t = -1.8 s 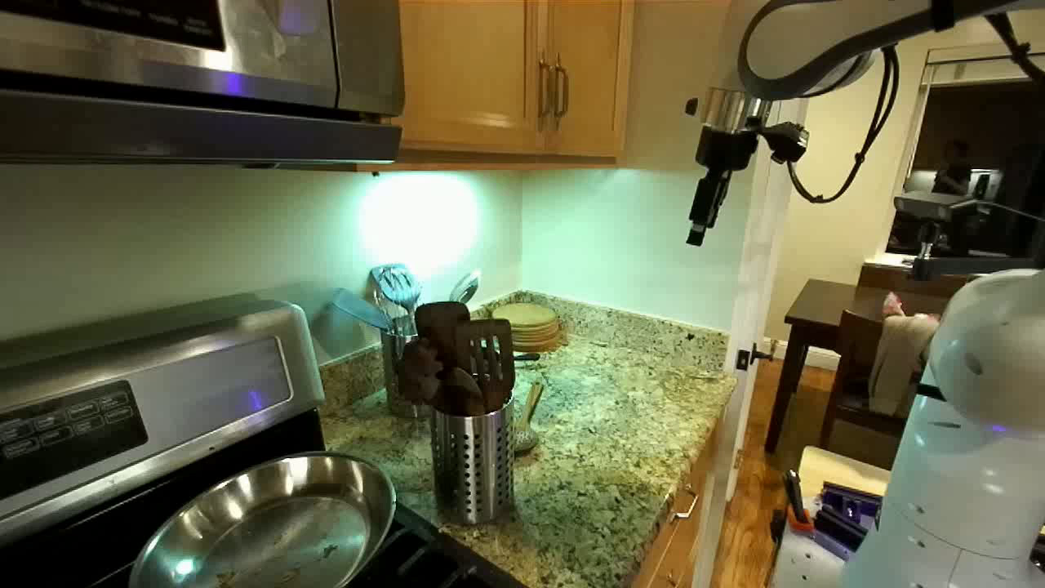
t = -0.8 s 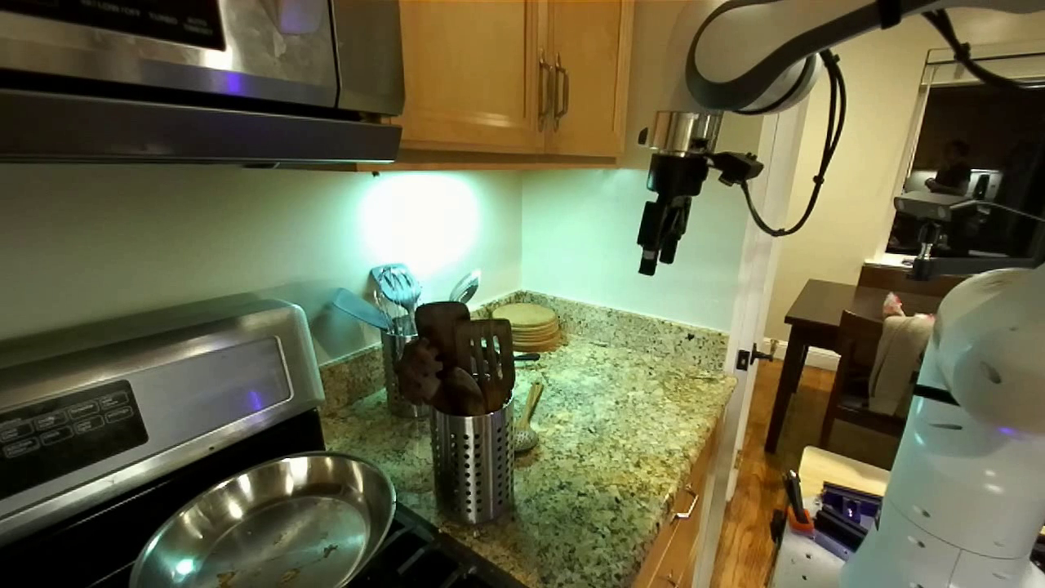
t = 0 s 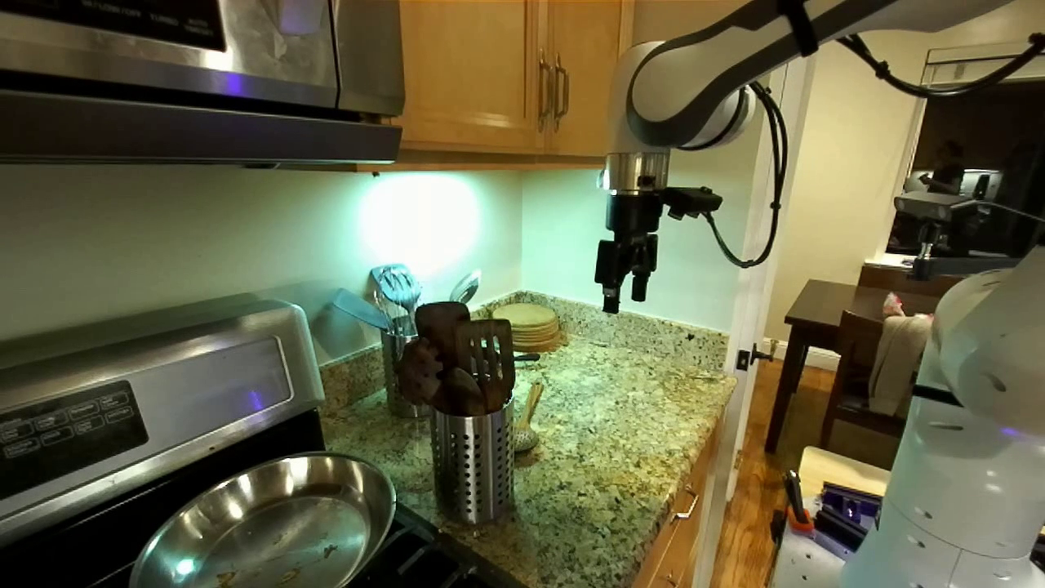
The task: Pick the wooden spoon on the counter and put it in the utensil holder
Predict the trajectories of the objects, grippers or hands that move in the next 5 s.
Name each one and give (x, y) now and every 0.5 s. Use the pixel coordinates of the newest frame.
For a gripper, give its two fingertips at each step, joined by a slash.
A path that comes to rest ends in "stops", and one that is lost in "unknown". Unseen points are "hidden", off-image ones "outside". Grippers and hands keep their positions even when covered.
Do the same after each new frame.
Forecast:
gripper: (637, 299)/(612, 310) (622, 321)/(583, 329) (602, 348)/(549, 349) (595, 370)/(540, 366) (595, 370)/(540, 366) (587, 395)/(533, 387) (571, 430)/(520, 416) (560, 444)/(513, 425) (561, 447)/(514, 427) (559, 443)/(515, 423) (553, 438)/(509, 417)

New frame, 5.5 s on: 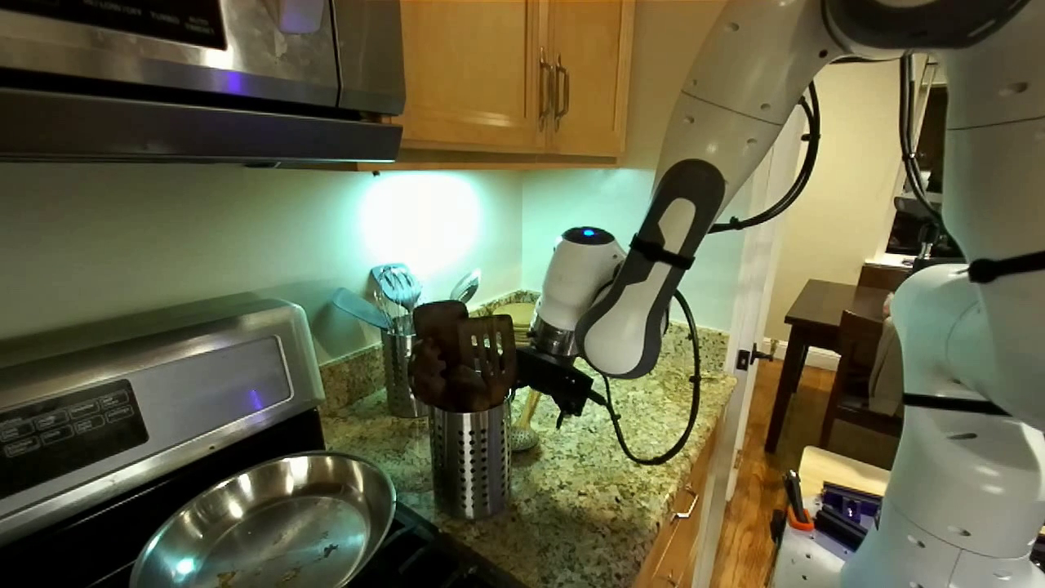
gripper: (557, 421)/(512, 403) (566, 406)/(522, 388) (561, 433)/(515, 413) (577, 418)/(535, 396) (568, 428)/(525, 403) (555, 458)/(512, 435) (558, 439)/(517, 419) (541, 432)/(498, 419) (540, 426)/(495, 426) (528, 423)/(485, 430) (531, 418)/(489, 429)

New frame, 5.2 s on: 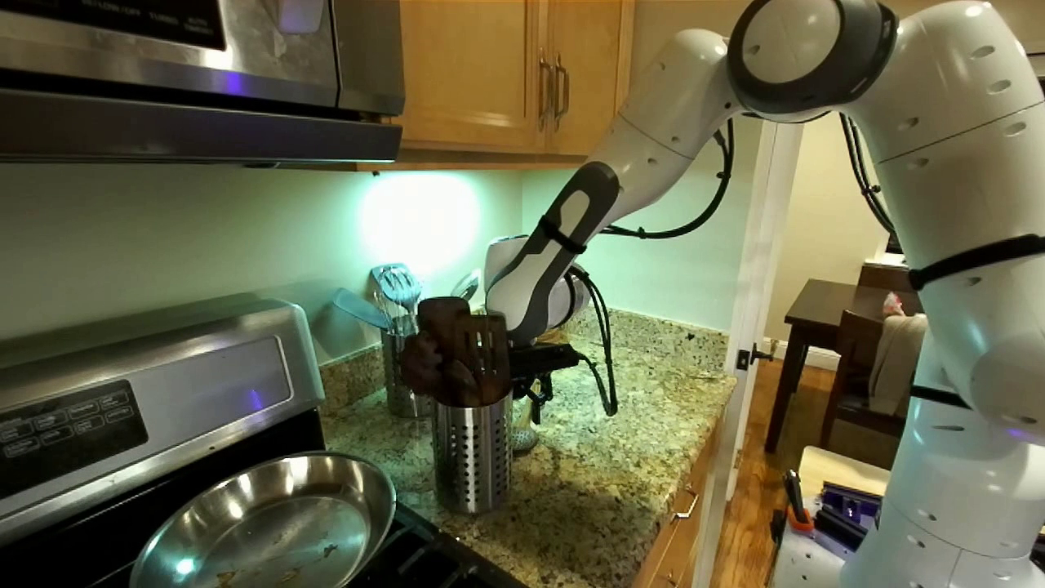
gripper: (535, 421)/(492, 433) (549, 424)/(507, 437) (540, 419)/(499, 433) (537, 414)/(495, 427) (549, 417)/(509, 431) (551, 420)/(510, 434) (560, 425)/(521, 441) (574, 417)/(538, 436) (593, 410)/(558, 431) (590, 398)/(553, 420) (597, 406)/(553, 419)

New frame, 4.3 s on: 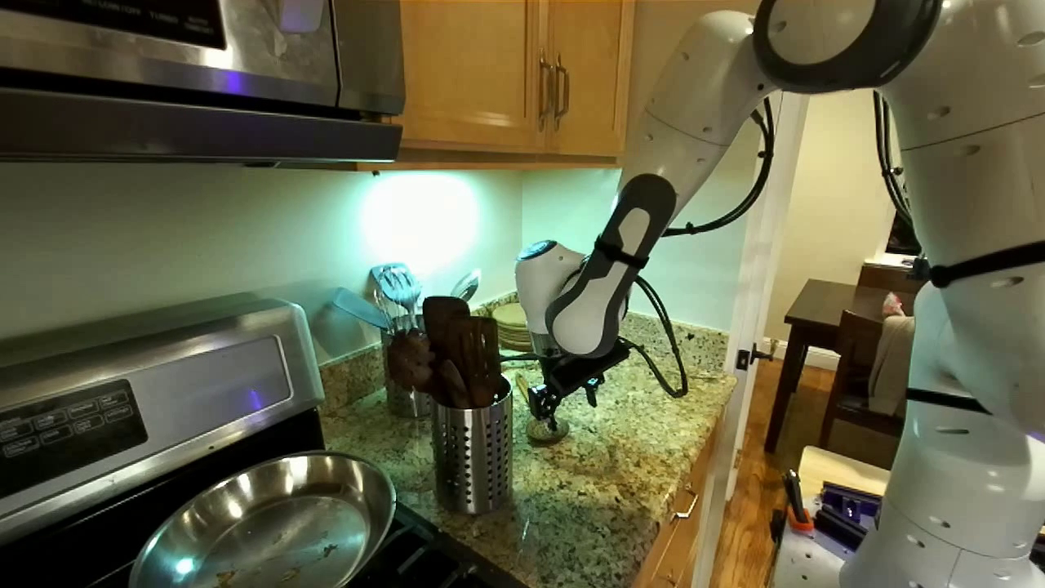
wooden spoon: (539, 415) (539, 415) (539, 415) (539, 415) (539, 415) (539, 415) (539, 415) (537, 413) (535, 409) (538, 401) (544, 390)
gripper: (591, 404)/(556, 426) (595, 397)/(554, 414) (592, 416)/(545, 419) (585, 422)/(539, 411) (585, 422)/(540, 411) (589, 435)/(546, 420) (578, 442)/(546, 428) (561, 433)/(549, 426) (553, 423)/(546, 419) (558, 412)/(554, 410) (570, 399)/(566, 397)

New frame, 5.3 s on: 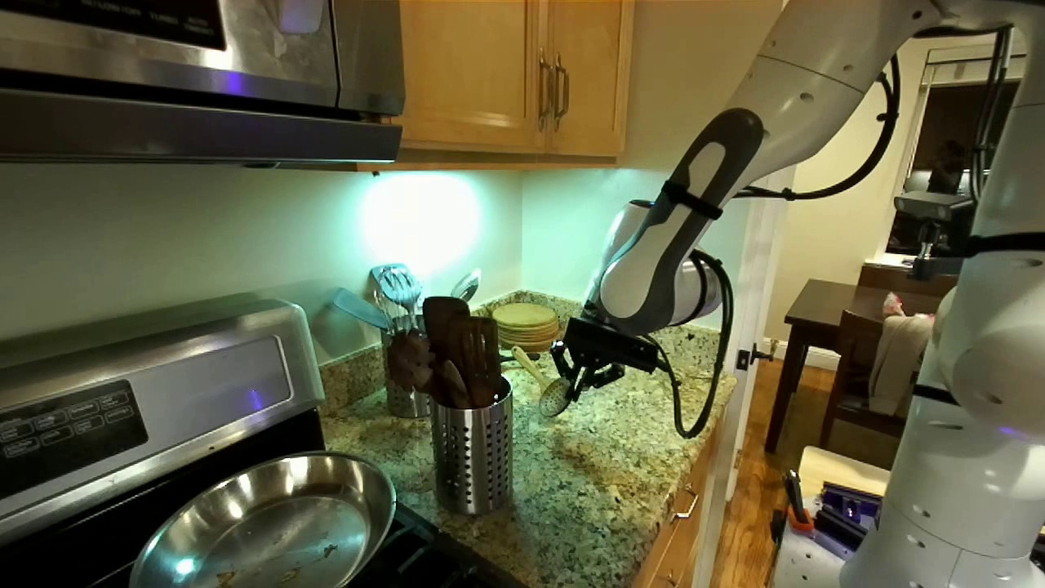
wooden spoon: (545, 385) (545, 384) (545, 384) (551, 374) (556, 363) (588, 331) (610, 293) (613, 271) (610, 257) (608, 243) (611, 228)
gripper: (574, 396)/(570, 394) (577, 393)/(573, 392) (577, 393)/(573, 392) (575, 393)/(571, 391) (585, 376)/(581, 375) (635, 327)/(630, 328) (665, 282)/(660, 284) (675, 253)/(671, 256) (666, 224)/(662, 227) stops

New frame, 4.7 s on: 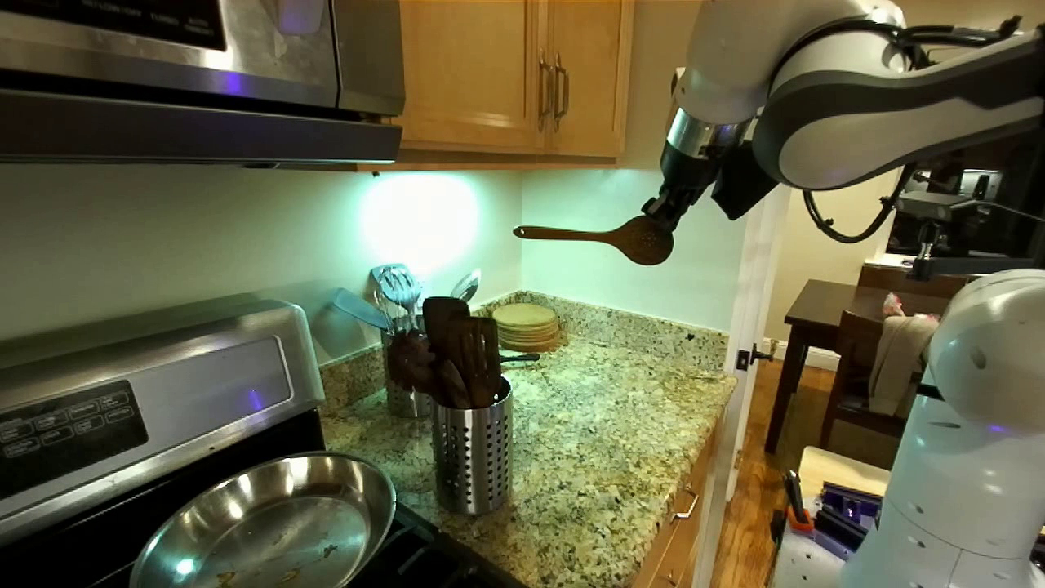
wooden spoon: (607, 238) (612, 223) (604, 207) (589, 195) (575, 207) (567, 221) (561, 241) (555, 262) (545, 287) (529, 311) (510, 333)
gripper: (665, 225)/(662, 228) (671, 207)/(668, 211) (664, 172)/(662, 177) (647, 156)/(646, 161) (629, 157)/(629, 163) (615, 160)/(616, 165) (608, 166)/(609, 171) (598, 185)/(601, 190) (585, 205)/(588, 210) (568, 226)/(571, 231) (544, 246)/(547, 251)

